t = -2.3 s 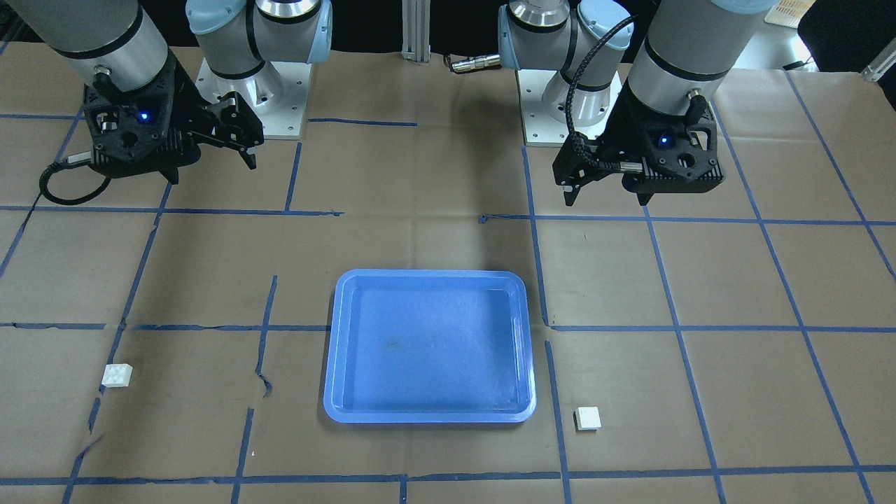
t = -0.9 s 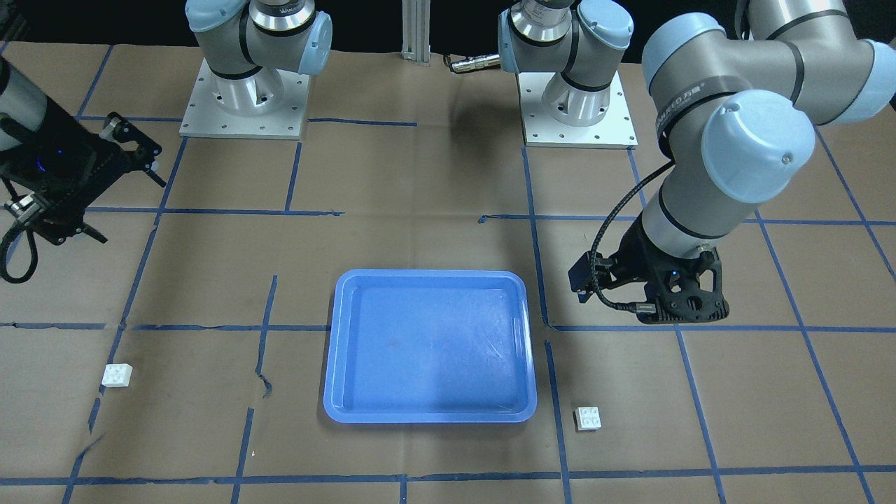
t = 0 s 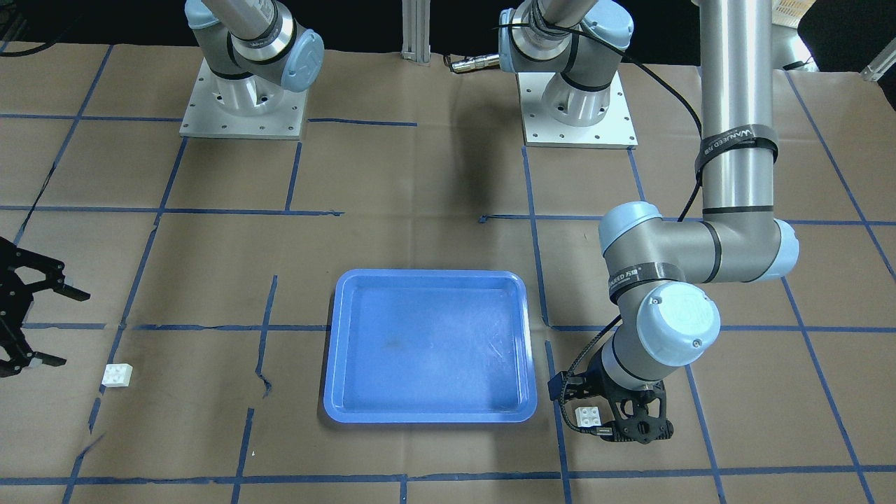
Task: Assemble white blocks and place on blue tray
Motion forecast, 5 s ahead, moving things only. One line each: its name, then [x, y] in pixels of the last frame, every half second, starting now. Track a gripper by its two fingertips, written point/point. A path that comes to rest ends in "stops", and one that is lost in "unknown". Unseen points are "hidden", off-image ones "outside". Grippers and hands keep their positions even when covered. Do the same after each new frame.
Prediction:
white block: [588, 419] [591, 418] [594, 418] [582, 410] [520, 376] [465, 347] [456, 344] [447, 341] stops
white block: [118, 375] [118, 375] [118, 375] [118, 375] [118, 374] [119, 370] [125, 352] [132, 335] [154, 324] [202, 325] [249, 326]
robot's left gripper: [614, 395]/[561, 398] [609, 409]/[560, 411] [595, 414]/[572, 415] [606, 408]/[585, 407] [540, 375]/[521, 363] [472, 353]/[464, 336] [455, 346]/[453, 328] [449, 350]/[448, 332] [444, 356]/[442, 324] [457, 336]/[452, 286] [505, 252]/[488, 199]
robot's right gripper: [86, 299]/[62, 359] [93, 347]/[70, 403] [106, 348]/[88, 401] [118, 344]/[102, 395] [122, 355]/[112, 388] [118, 364]/[112, 383] [113, 346]/[106, 367] [134, 318]/[127, 338] [140, 315]/[134, 335] [163, 313]/[159, 333] [250, 317]/[247, 338]

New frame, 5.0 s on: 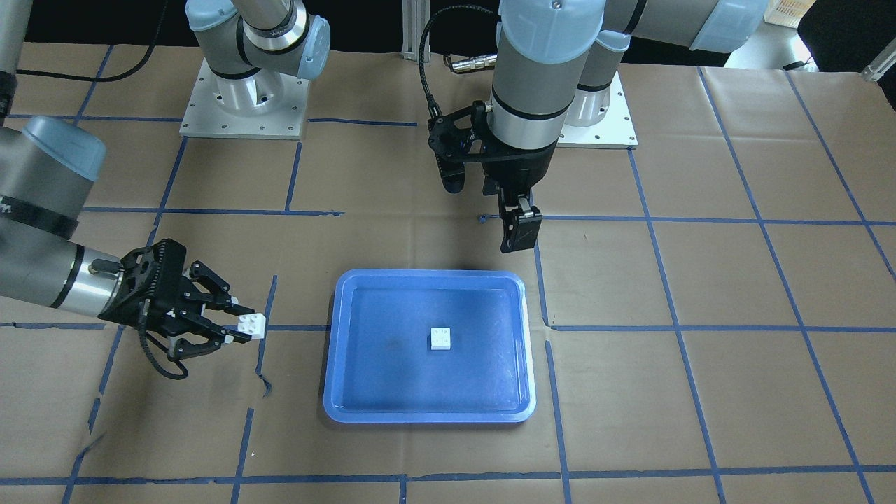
white block: [252, 326] [327, 335] [403, 344] [413, 342] [418, 340] stops
robot's left gripper: [507, 248]/[489, 196] [552, 198]/[495, 165] [594, 177]/[523, 167] [629, 172]/[558, 168] [639, 171]/[567, 168] [645, 168]/[572, 165] [645, 160]/[574, 157] stops
robot's right gripper: [255, 317]/[252, 338] [351, 332]/[347, 353] [407, 336]/[405, 355] [415, 331]/[413, 349] [422, 327]/[420, 344] [423, 327]/[421, 345] [423, 328]/[421, 346] [423, 326]/[421, 348] [423, 323]/[420, 353] [418, 320]/[408, 368] [387, 310]/[361, 358]

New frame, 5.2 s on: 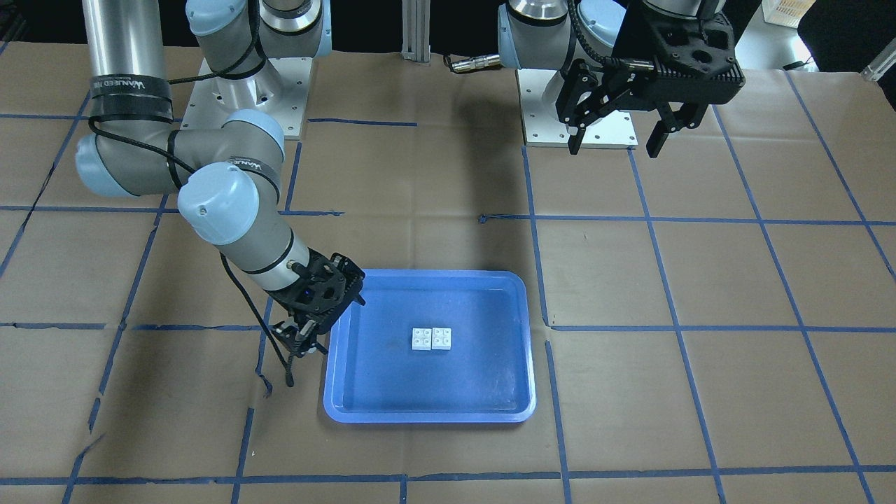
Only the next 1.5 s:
robot's right gripper: [362, 304]/[329, 349] [303, 270]/[250, 297] [262, 211]/[196, 214] [247, 175]/[176, 173]

